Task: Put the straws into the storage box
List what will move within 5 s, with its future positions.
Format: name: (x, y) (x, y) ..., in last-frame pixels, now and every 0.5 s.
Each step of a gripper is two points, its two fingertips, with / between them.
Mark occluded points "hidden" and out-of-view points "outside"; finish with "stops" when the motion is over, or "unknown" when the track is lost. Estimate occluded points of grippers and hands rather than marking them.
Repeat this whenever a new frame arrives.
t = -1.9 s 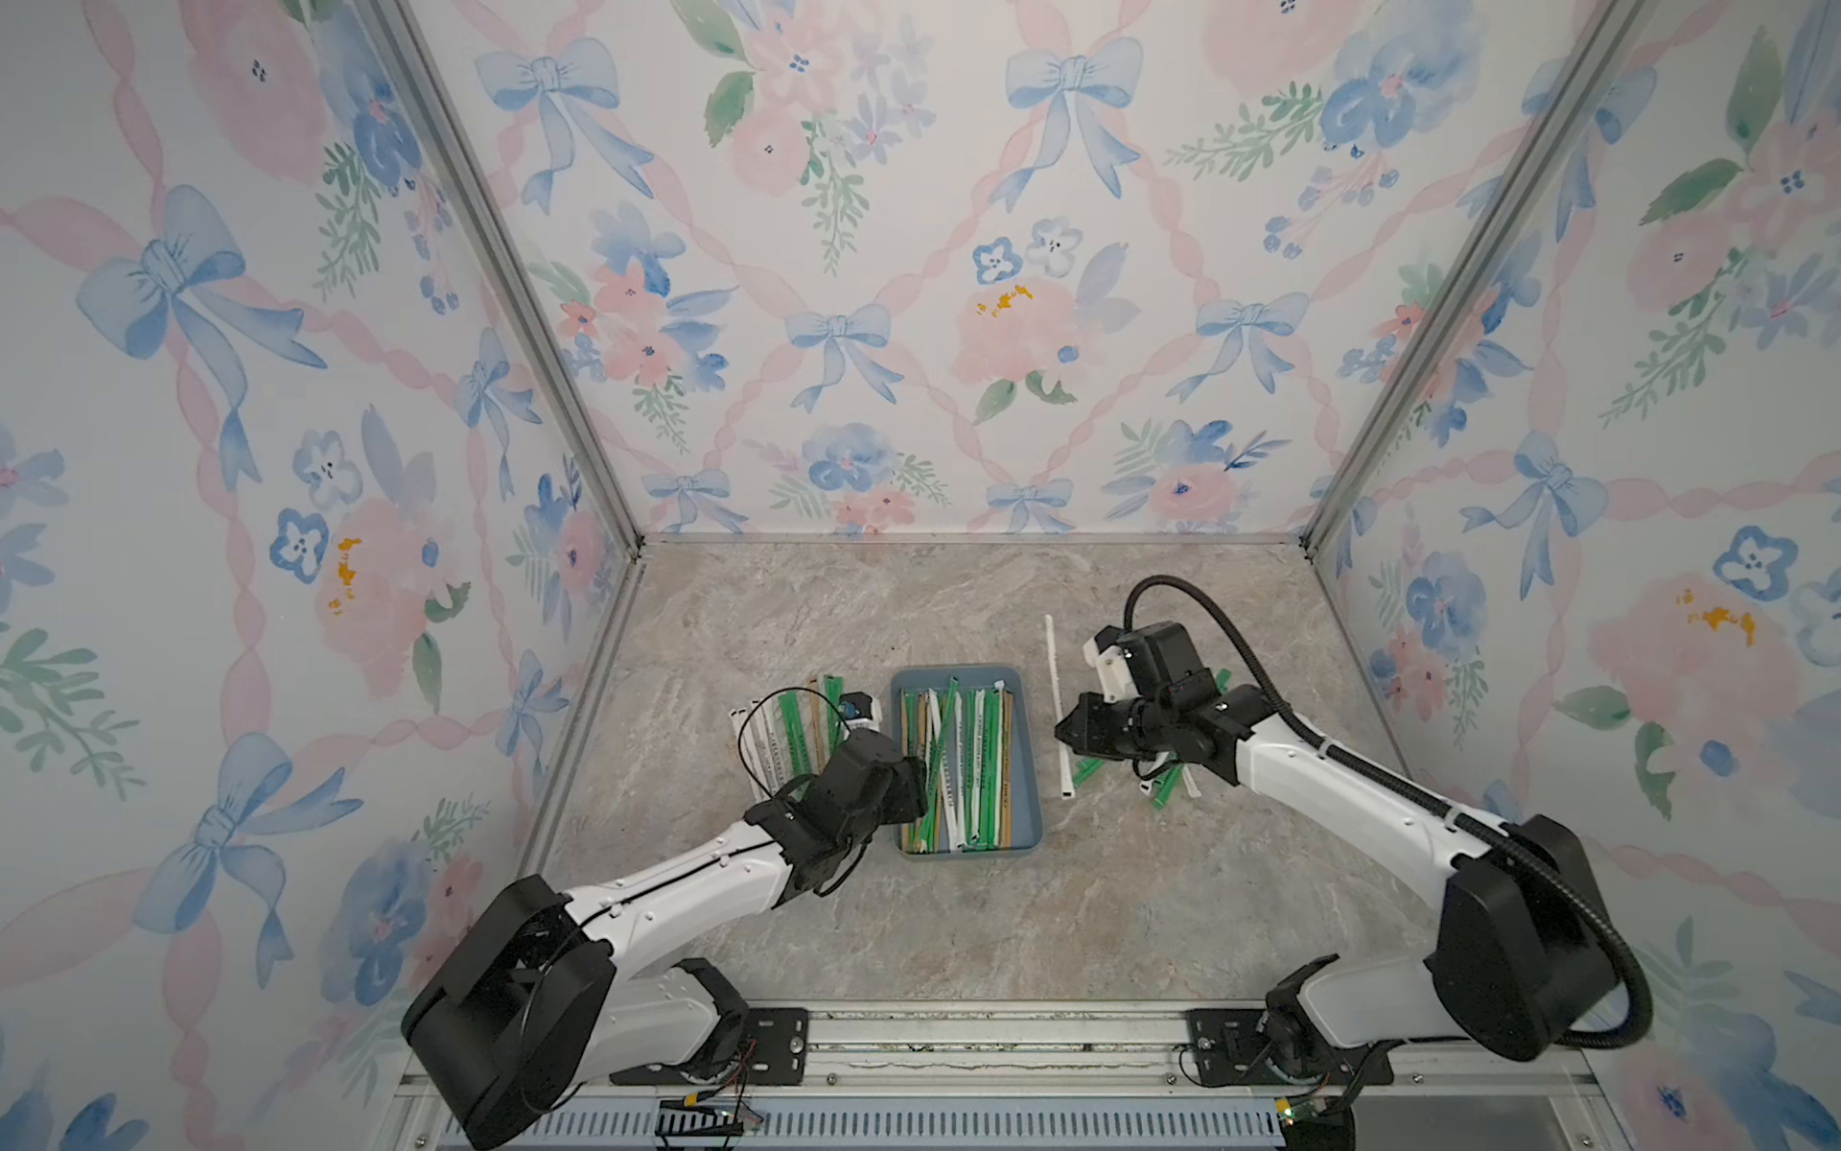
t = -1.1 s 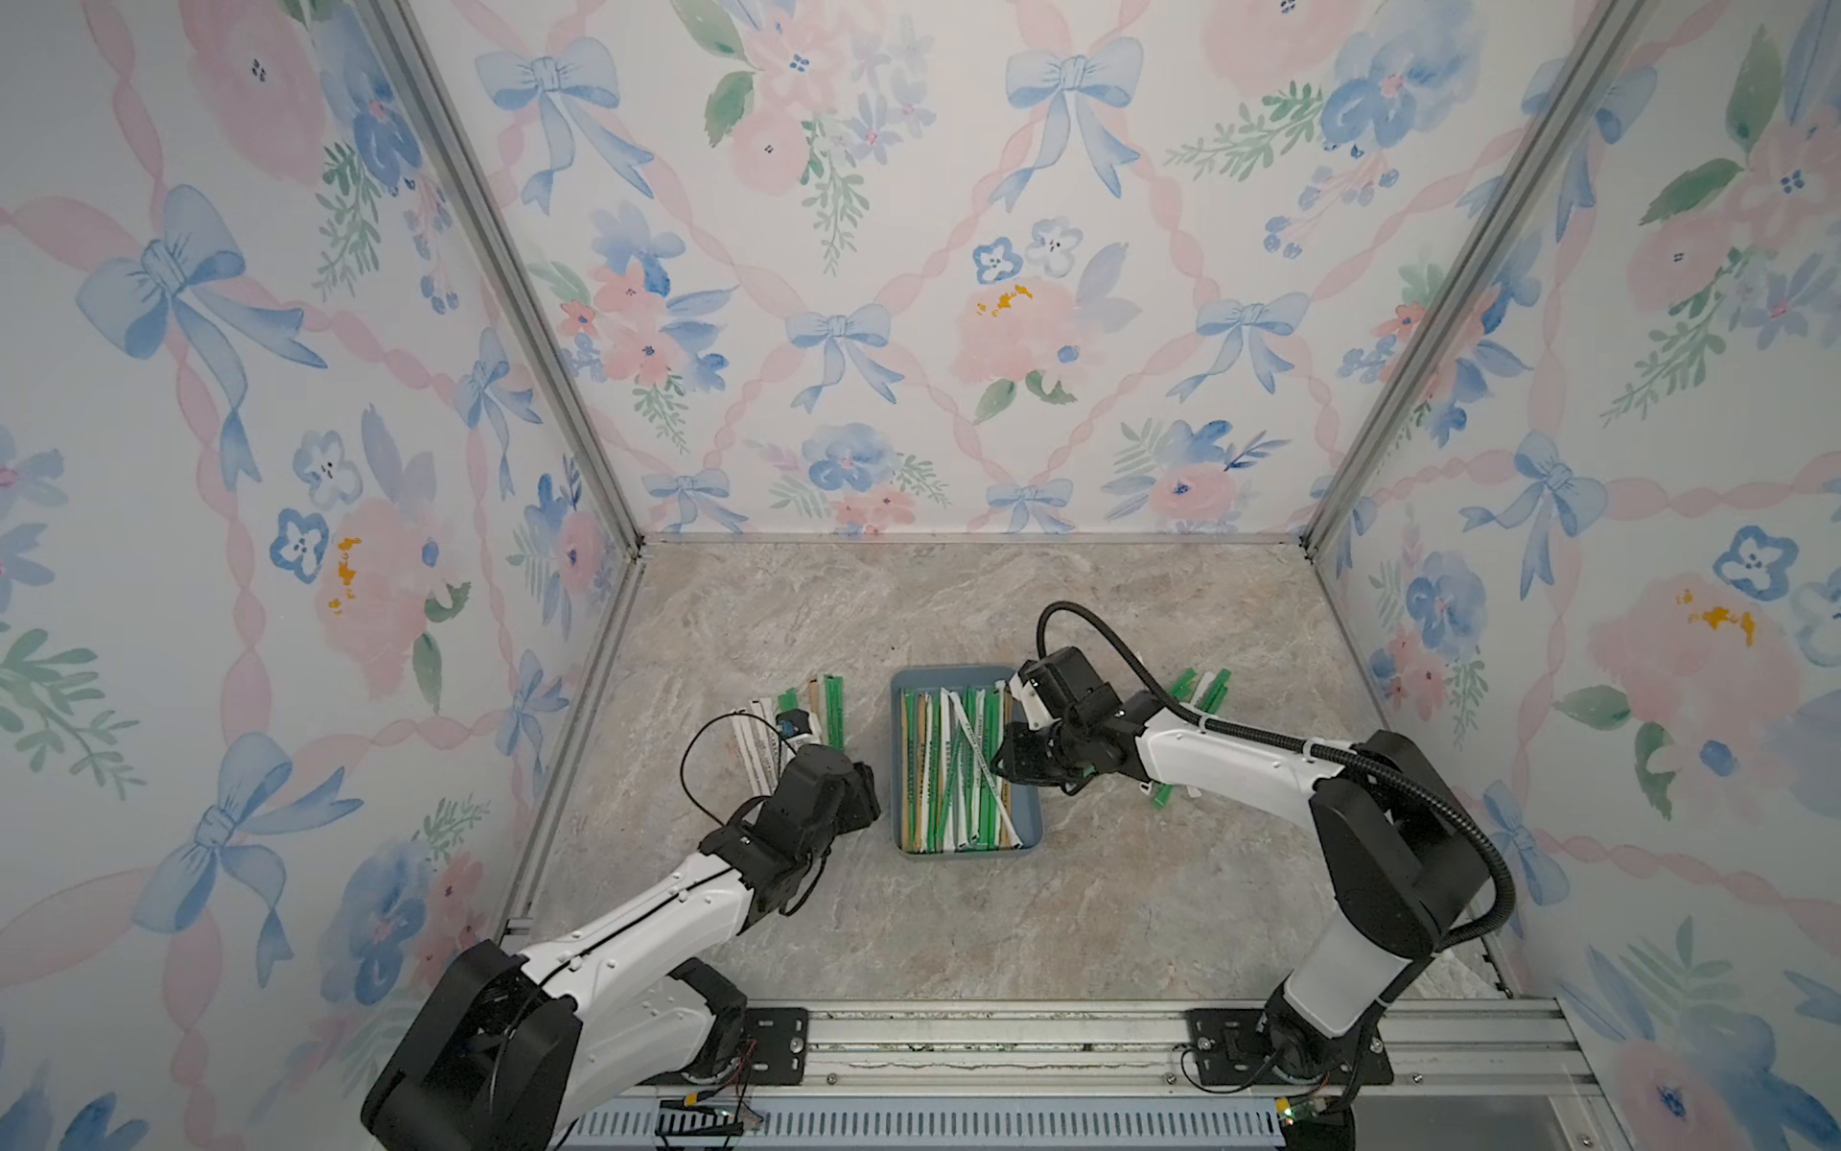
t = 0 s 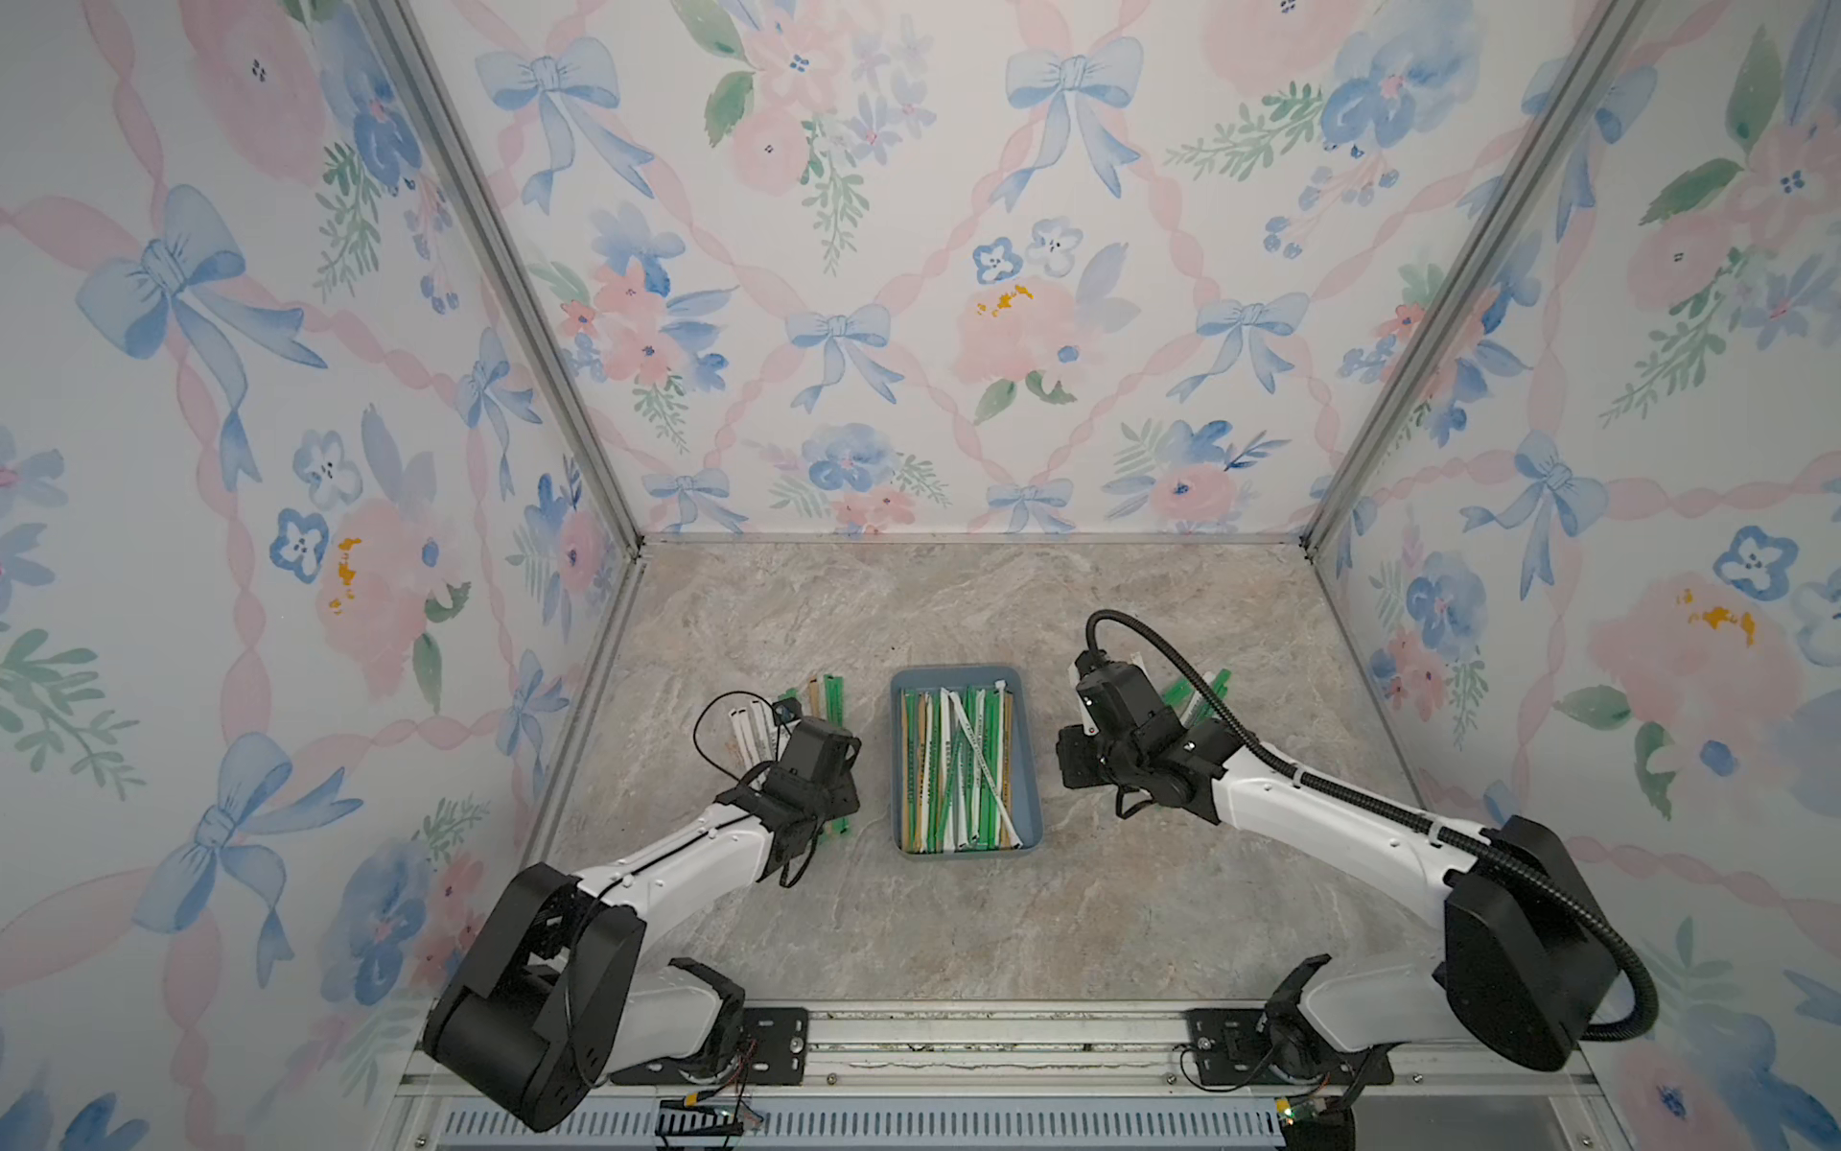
tan wrapped straw: (817, 754) (817, 754) (817, 754) (817, 754) (815, 747) (853, 741) (900, 739) (924, 750) (933, 761) stops
green wrapped straw: (1191, 737) (1191, 737) (1191, 737) (1191, 737) (1191, 737) (1191, 737) (1191, 737) (1169, 739) (1144, 744) (1151, 748) (1140, 734)
robot's left gripper: (815, 785)/(837, 778) (812, 781)/(831, 775) (813, 776)/(825, 773) (816, 773)/(819, 772) (818, 770)/(820, 769) (846, 754)/(848, 754) (898, 762)/(900, 762) (925, 765)/(926, 765) (933, 777)/(934, 777) stops
robot's right gripper: (1059, 748)/(1075, 747) (1082, 748)/(1102, 747) (1203, 734)/(1225, 741) (1234, 759)/(1253, 767) (1212, 751)/(1228, 759) (1181, 708)/(1196, 716) (1156, 695)/(1172, 701) (1148, 704)/(1162, 710) (1144, 711)/(1157, 716) (1148, 714)/(1151, 715) (1140, 685)/(1144, 687)

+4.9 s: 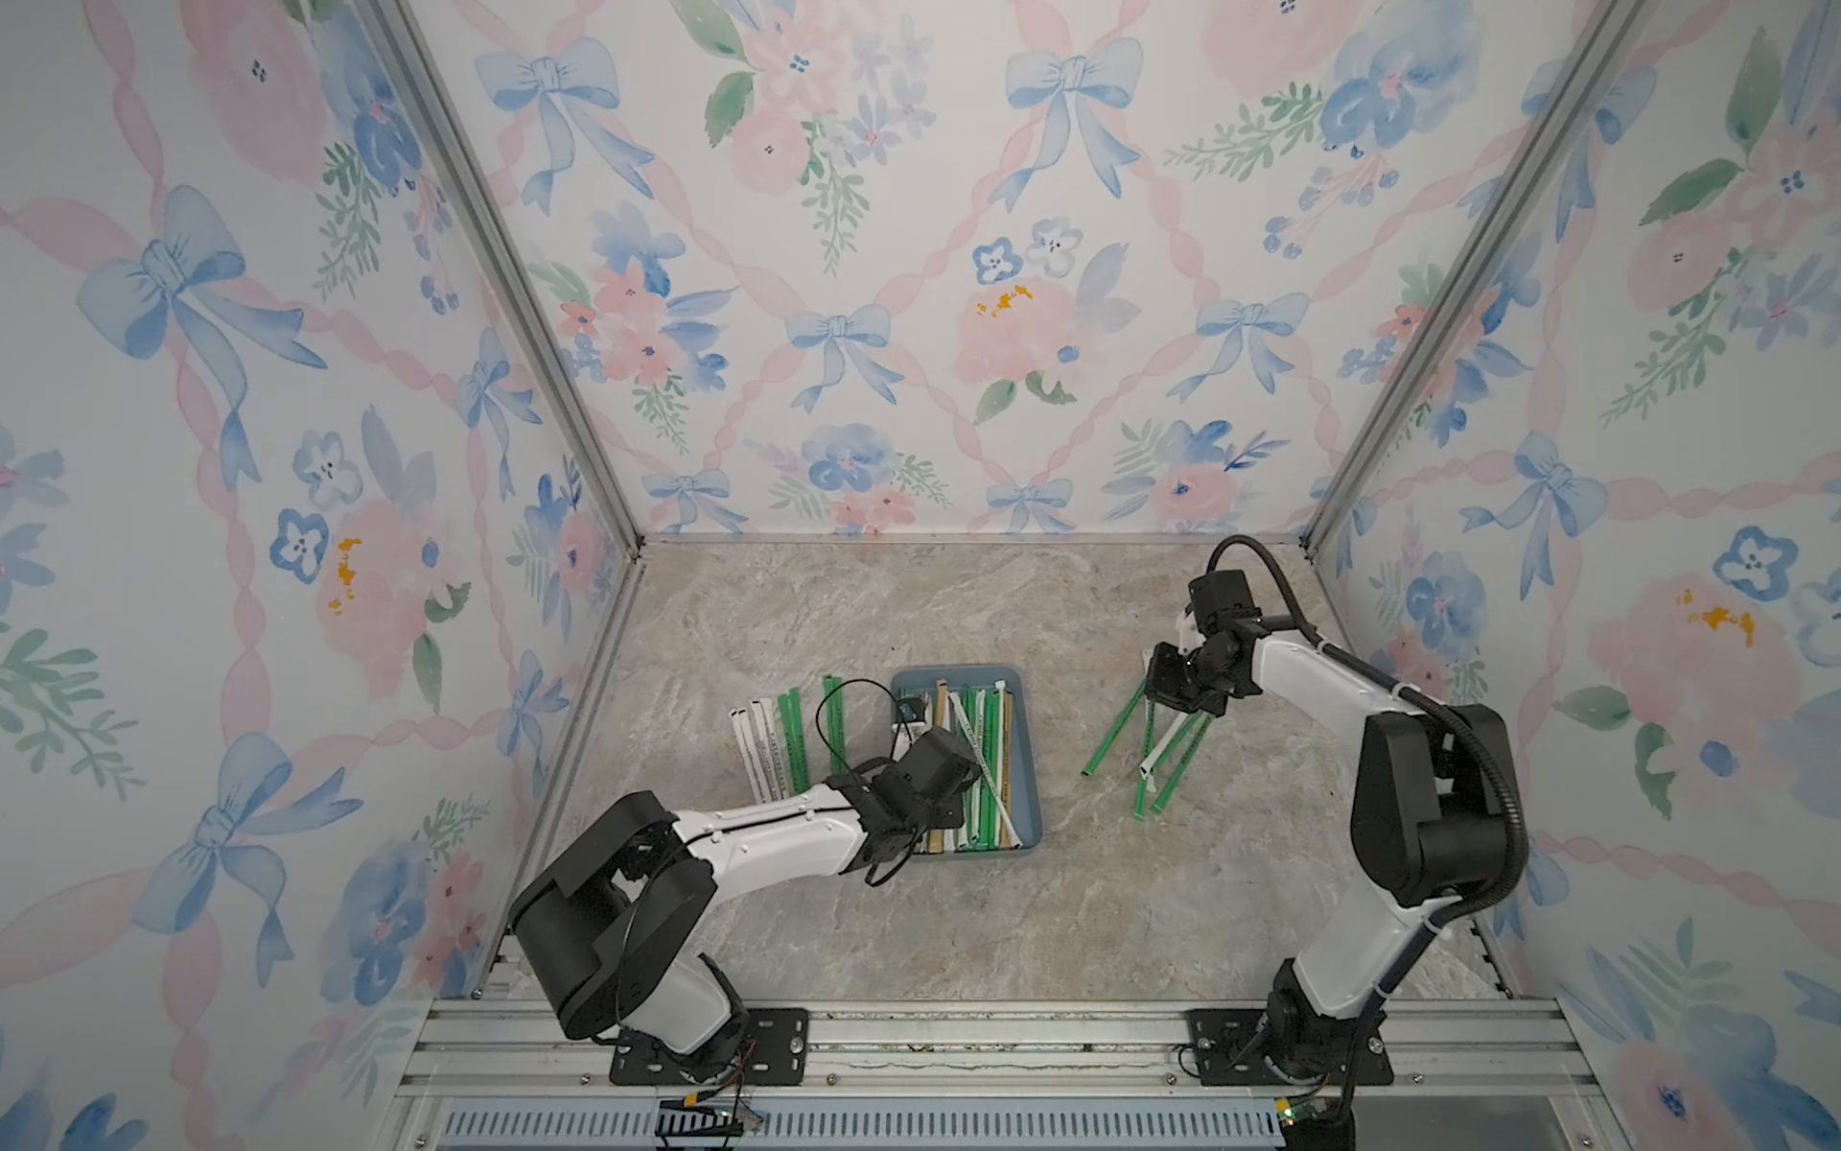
green wrapped straw: (1148, 734) (1120, 734) (1046, 744) (998, 754) (986, 759) stops
white wrapped straw: (1177, 737) (1192, 750) (1202, 756) (1205, 757) (1205, 757) (1205, 757) (1205, 757) (1205, 757) (1211, 745) (1120, 725) (1000, 733)
robot's left gripper: (936, 787)/(937, 787) (916, 788)/(949, 786) (879, 780)/(946, 774) (841, 783)/(910, 772) (840, 787)/(905, 776) (841, 787)/(906, 776) (842, 789)/(908, 778) (841, 789)/(908, 779) (839, 785)/(906, 775) (797, 772)/(858, 752) (810, 774)/(847, 763)
robot's right gripper: (1149, 695)/(1152, 696) (1120, 684)/(1123, 686) (1024, 697)/(1027, 698) (996, 712)/(1000, 713) (982, 706)/(1006, 710) (1138, 692)/(1177, 700) (1192, 757)/(1219, 763) (1197, 775)/(1211, 779) (1209, 762)/(1209, 762) (1047, 734)/(1048, 734) (992, 748)/(992, 748)

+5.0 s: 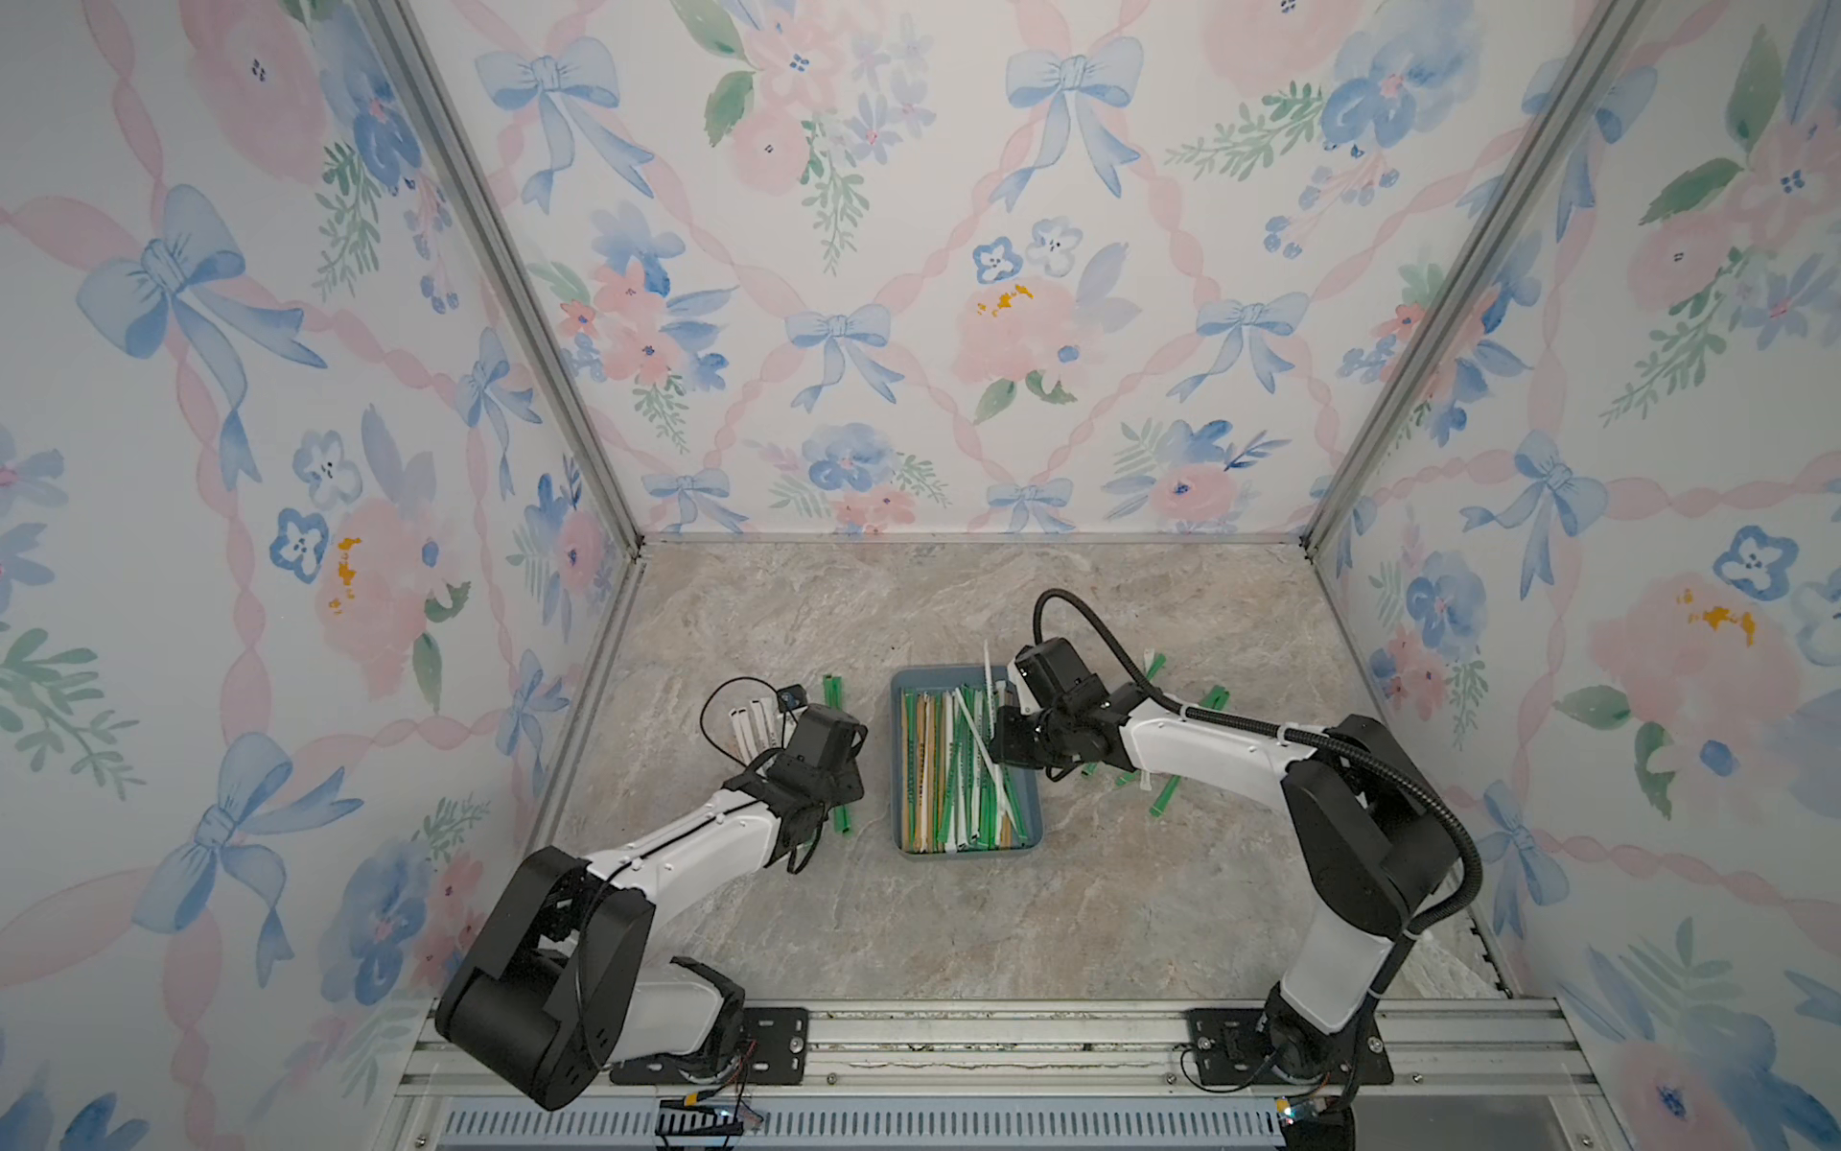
green wrapped straw: (802, 763) (802, 763) (808, 758) (817, 750) (826, 742) (915, 742) (946, 765) stops
robot's left gripper: (810, 773)/(847, 763) (816, 776)/(841, 769) (817, 779)/(837, 774) (823, 774)/(830, 772) (830, 760)/(832, 760) (913, 764)/(915, 764) (938, 784)/(950, 783) (915, 762)/(953, 759) (843, 772)/(877, 763) (829, 781)/(858, 773) (845, 773)/(847, 773)
robot's right gripper: (991, 749)/(991, 749) (991, 754)/(1001, 755) (987, 741)/(1023, 743) (999, 745)/(1039, 745) (1039, 719)/(1091, 720) (993, 733)/(1029, 732) (981, 737)/(1003, 737) (980, 754)/(995, 754) (992, 719)/(1031, 717) (1104, 721)/(1147, 723) (1171, 734)/(1219, 742)

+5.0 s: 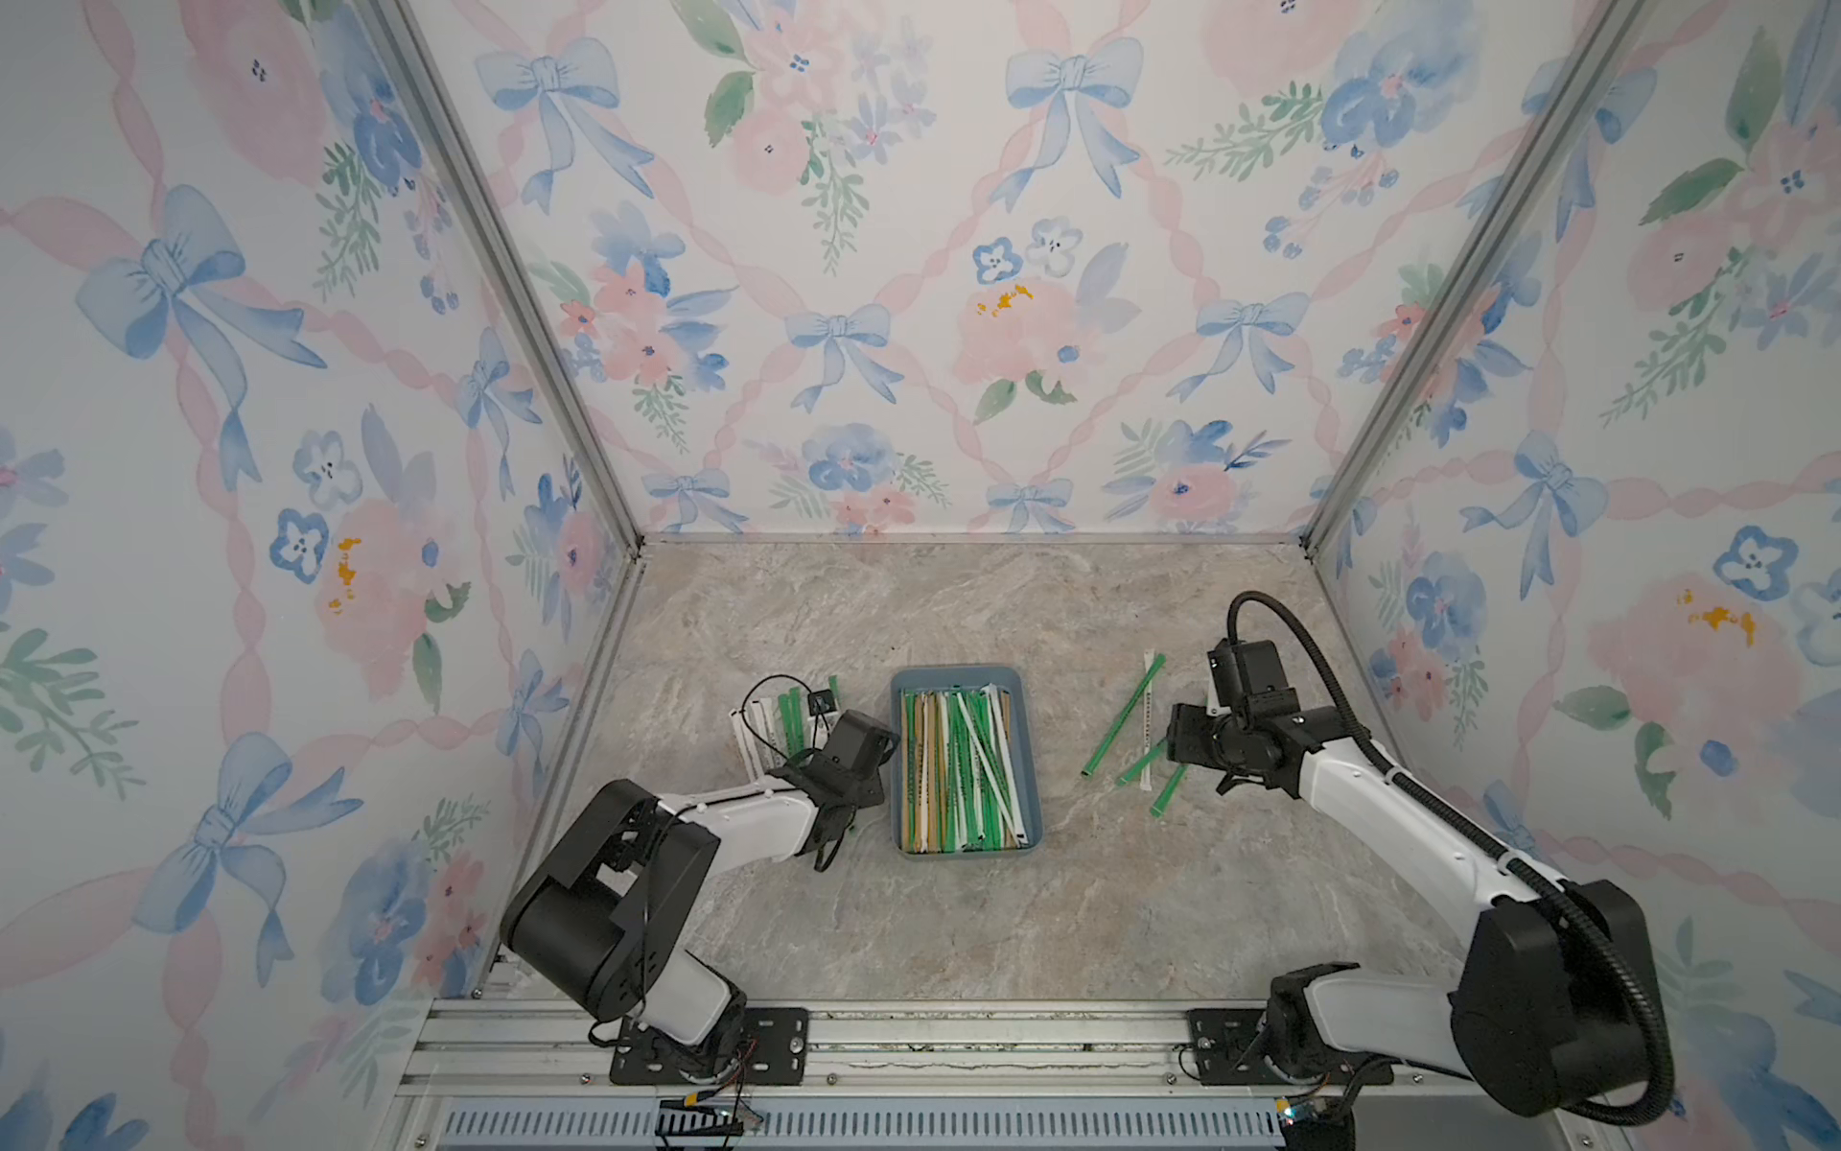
green wrapped straw: (837, 754) (880, 737) (946, 760) stops
green wrapped straw: (1125, 714) (1125, 714) (1125, 714) (1125, 714) (1125, 714) (1125, 714) (1122, 711) (1104, 702) (1028, 720) (988, 758) (984, 763)
robot's left gripper: (845, 773)/(847, 773) (880, 756)/(882, 756) (944, 767)/(945, 766) (928, 765)/(967, 764) (877, 768)/(947, 764) (860, 770)/(930, 763) (852, 774)/(923, 767) (823, 773)/(892, 759) (786, 775)/(850, 754) (783, 784)/(835, 765) (796, 784)/(820, 776)
robot's right gripper: (1171, 734)/(1219, 742) (1186, 736)/(1234, 747) (1193, 744)/(1241, 758) (1174, 722)/(1214, 737) (1118, 697)/(1152, 707) (1110, 710)/(1138, 718) (1115, 707)/(1127, 711) (1104, 695)/(1108, 697) (1001, 719)/(1006, 720) (987, 752)/(993, 752) (983, 744)/(1009, 745)

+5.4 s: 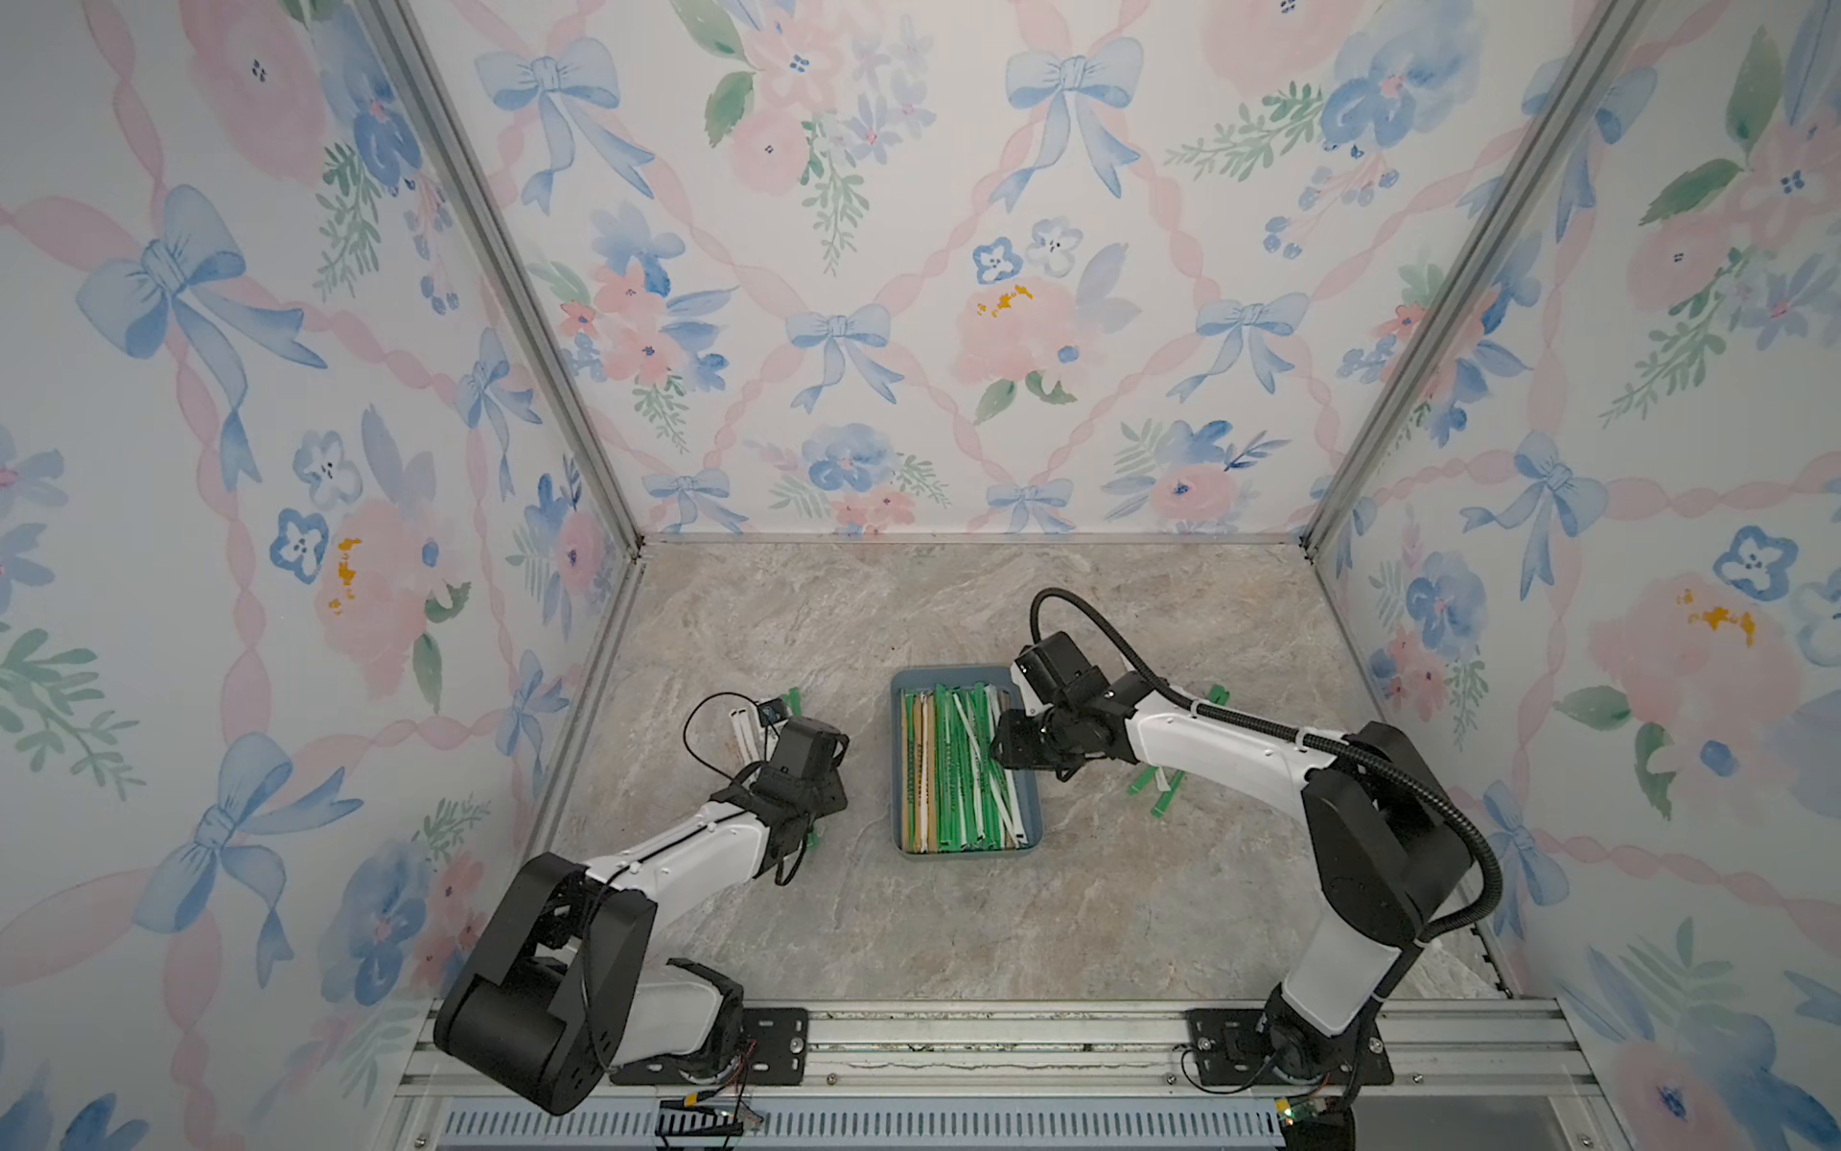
green wrapped straw: (797, 763) (797, 763) (805, 763) (857, 731) (935, 757) stops
green wrapped straw: (791, 768) (791, 768) (791, 768) (785, 768) (785, 768) (785, 768) (785, 768) (785, 768) (788, 768) (794, 768) (845, 751)
robot's left gripper: (799, 785)/(822, 777) (800, 789)/(821, 782) (810, 784)/(812, 784) (857, 753)/(859, 753) (925, 772)/(928, 771) (886, 745)/(917, 740) (795, 767)/(823, 757) (789, 786)/(814, 777) (786, 794)/(810, 786) (798, 788)/(800, 787) (849, 762)/(851, 761)
robot's right gripper: (992, 751)/(1019, 752) (1005, 738)/(1032, 739) (1028, 734)/(1055, 736) (1057, 738)/(1085, 742) (1051, 745)/(1078, 749) (1051, 745)/(1078, 749) (1051, 745)/(1078, 749) (1051, 745)/(1078, 749) (1052, 745)/(1079, 749) (1060, 743)/(1087, 747) (1066, 737)/(1094, 742)

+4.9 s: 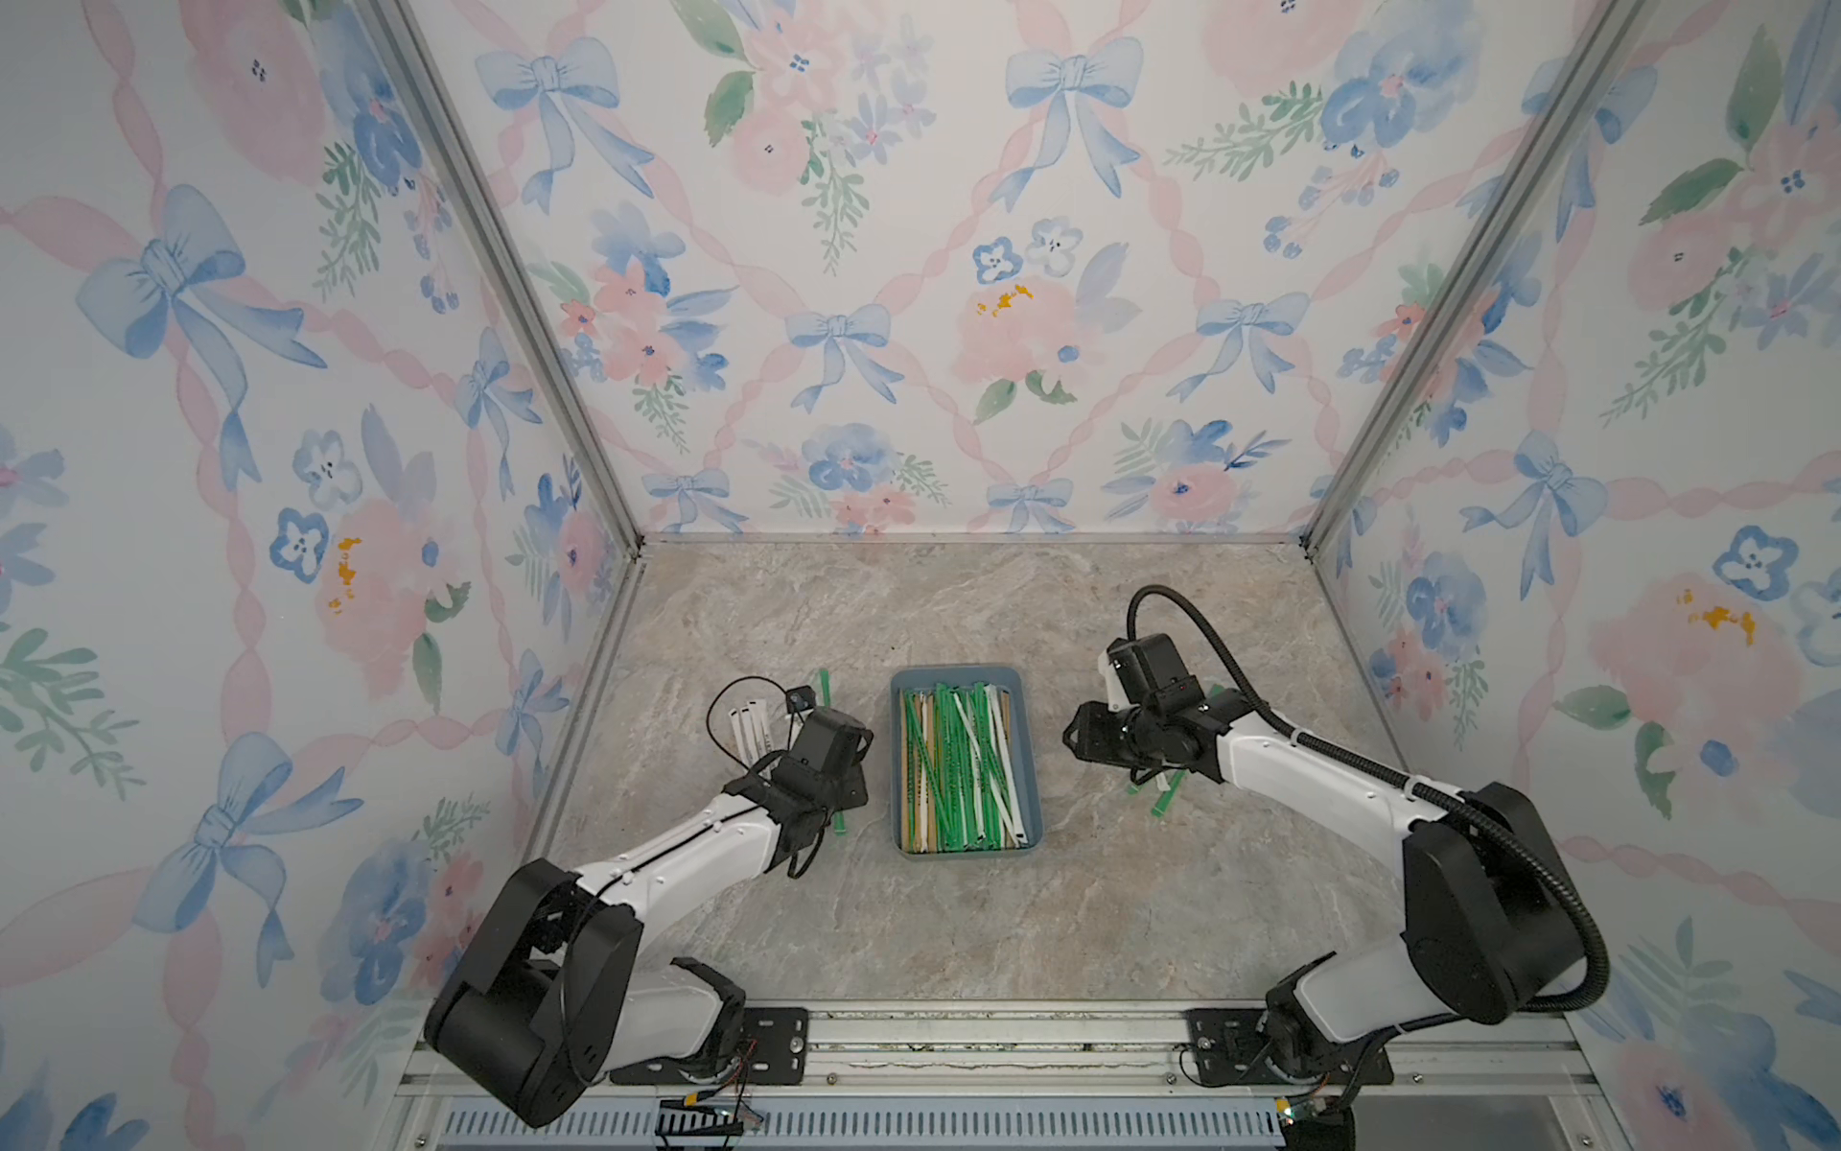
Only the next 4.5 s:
green wrapped straw: (831, 751) (897, 751) (923, 765) stops
white wrapped straw: (771, 771) (771, 771) (771, 771) (771, 771) (771, 771) (771, 771) (771, 771) (780, 771) (841, 758) (915, 742)
robot's left gripper: (833, 772)/(835, 771) (895, 767)/(897, 767) (928, 784)/(929, 784) (899, 760)/(934, 754) (785, 768)/(821, 752) (774, 786)/(809, 772) (775, 798)/(805, 786) (786, 792)/(797, 788) (832, 792)/(834, 791) (911, 761)/(913, 761)
robot's right gripper: (1066, 737)/(1094, 742) (1066, 737)/(1094, 742) (1066, 737)/(1094, 742) (1066, 736)/(1094, 741) (1068, 739)/(1095, 744) (1067, 739)/(1095, 744) (1071, 738)/(1098, 743) (1076, 737)/(1104, 742) (1142, 726)/(1171, 735) (1160, 744)/(1188, 754)

